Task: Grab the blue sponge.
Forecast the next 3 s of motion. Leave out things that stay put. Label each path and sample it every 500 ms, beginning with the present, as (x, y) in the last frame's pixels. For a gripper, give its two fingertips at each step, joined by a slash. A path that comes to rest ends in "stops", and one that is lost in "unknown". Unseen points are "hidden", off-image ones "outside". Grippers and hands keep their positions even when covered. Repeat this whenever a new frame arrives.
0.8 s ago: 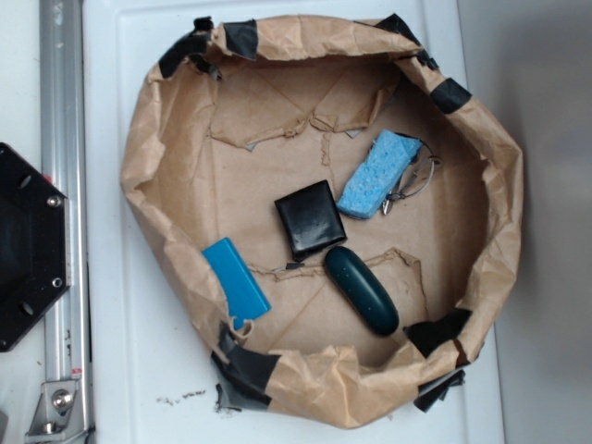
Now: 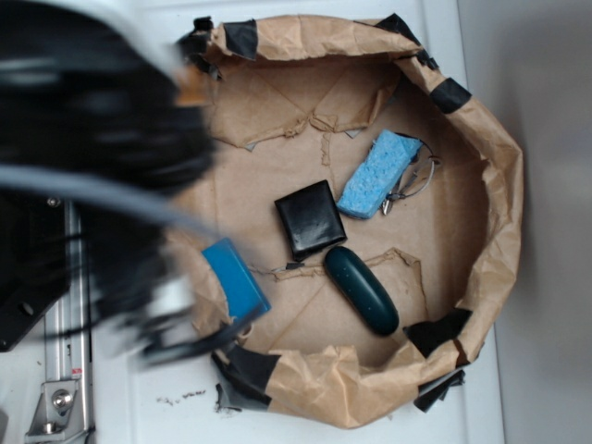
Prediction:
blue sponge: (378, 174) (378, 174) (378, 174) (378, 179) (389, 180) (359, 193) (352, 192)
black robot gripper: (125, 171)/(190, 199) (261, 152)/(359, 191) (301, 153)/(407, 192) (335, 164)/(402, 194) (367, 169)/(412, 194) (358, 171)/(362, 219) (350, 166)/(355, 220)

